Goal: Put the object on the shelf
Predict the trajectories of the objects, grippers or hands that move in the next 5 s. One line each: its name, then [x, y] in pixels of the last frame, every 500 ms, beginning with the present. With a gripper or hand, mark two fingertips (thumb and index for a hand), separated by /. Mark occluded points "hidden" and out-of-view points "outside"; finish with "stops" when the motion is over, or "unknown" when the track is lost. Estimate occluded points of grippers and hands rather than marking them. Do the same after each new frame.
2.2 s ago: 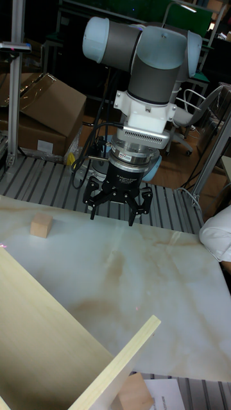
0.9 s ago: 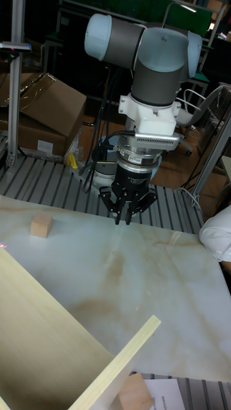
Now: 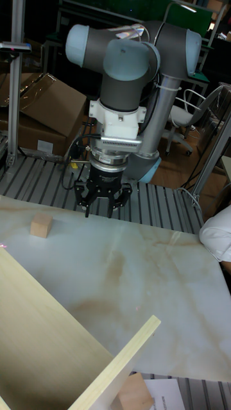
black two-finger gripper: [87, 217]/[110, 218] [71, 221]/[96, 222] [55, 224]/[81, 227] [49, 233]/[74, 237] [48, 241]/[73, 244] [48, 239]/[73, 241] [47, 230]/[72, 232] [44, 219]/[68, 222] [35, 216]/[59, 220] [28, 216]/[55, 222] [26, 217]/[54, 224]

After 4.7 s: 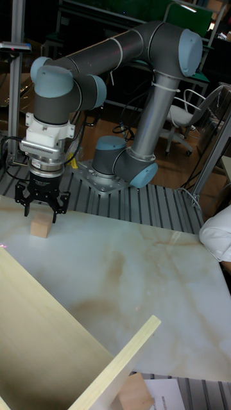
wooden cube: [41, 226] [41, 226] [41, 226] [41, 226] [42, 220] [55, 206] [59, 194] [61, 179] [55, 178] [53, 180] [54, 185]
black two-finger gripper: [26, 216]/[54, 223] [27, 218]/[53, 225] [28, 220]/[54, 227] [28, 224]/[52, 230] [31, 221]/[51, 226] [45, 209]/[65, 210] [49, 197]/[70, 198] [50, 182]/[71, 182] [44, 181]/[66, 182] [41, 183]/[65, 184] [42, 188]/[67, 189]

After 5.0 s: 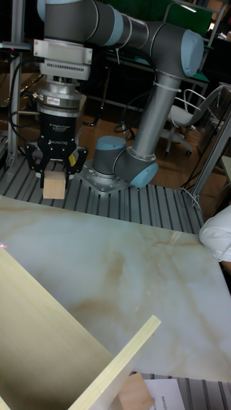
wooden cube: [54, 185] [54, 187] [53, 189] [52, 189] [51, 190] [47, 196] [45, 200] [46, 202] [46, 202] [46, 202] [48, 202]
black two-finger gripper: [42, 188]/[67, 189] [41, 190]/[67, 191] [39, 193]/[67, 195] [37, 194]/[67, 195] [35, 195]/[67, 195] [29, 202]/[64, 202] [27, 206]/[63, 206] [28, 209]/[65, 209] [28, 209]/[65, 209] [28, 209]/[65, 209] [30, 208]/[66, 208]

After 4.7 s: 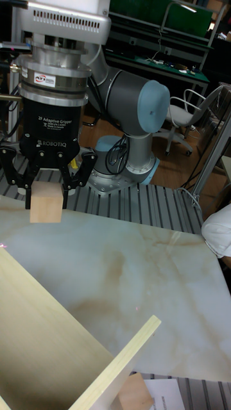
wooden cube: [46, 202] [50, 202] [53, 201] [56, 200] [59, 198] [61, 197] [60, 198] [59, 197] [58, 195] [56, 196] [54, 197]
black two-finger gripper: [28, 209]/[65, 209] [32, 208]/[68, 208] [36, 208]/[71, 206] [39, 207]/[73, 205] [42, 205]/[76, 203] [44, 204]/[77, 202] [43, 204]/[76, 203] [42, 204]/[75, 202] [41, 202]/[75, 199] [39, 202]/[73, 200] [36, 203]/[72, 202]

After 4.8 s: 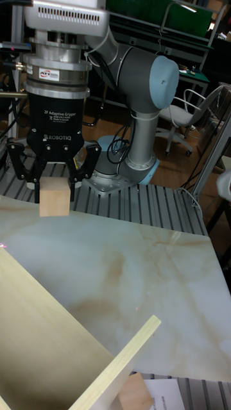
wooden cube: [54, 197] [53, 198] [52, 198] [51, 200] [51, 202] [53, 201] [57, 195] [60, 191] [63, 185] [60, 185] [66, 184]
black two-finger gripper: [37, 203]/[72, 201] [35, 204]/[71, 202] [34, 204]/[69, 203] [33, 206]/[69, 205] [33, 208]/[69, 206] [35, 207]/[71, 205] [40, 201]/[74, 199] [44, 197]/[77, 194] [47, 191]/[79, 188] [45, 191]/[77, 189] [51, 190]/[84, 188]

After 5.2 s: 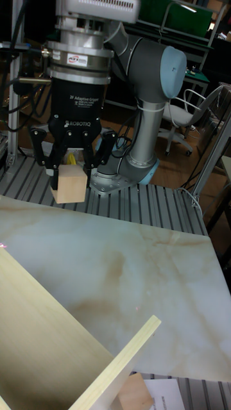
wooden cube: [70, 184] [71, 184] [72, 185] [74, 185] [72, 186] [71, 187] [64, 190] [61, 192] [65, 194] [65, 198] [59, 205]
black two-finger gripper: [54, 190]/[88, 187] [56, 190]/[90, 187] [58, 190]/[92, 187] [60, 190]/[94, 187] [58, 191]/[93, 188] [57, 192]/[92, 189] [51, 194]/[85, 191] [48, 197]/[82, 194] [52, 199]/[86, 196] [51, 203]/[86, 200] [45, 210]/[81, 207]
human hand: outside outside outside [205, 219]/[204, 233] [210, 233]/[208, 245] [215, 248]/[212, 258] [217, 249]/[214, 258] [218, 247]/[215, 256] outside outside outside

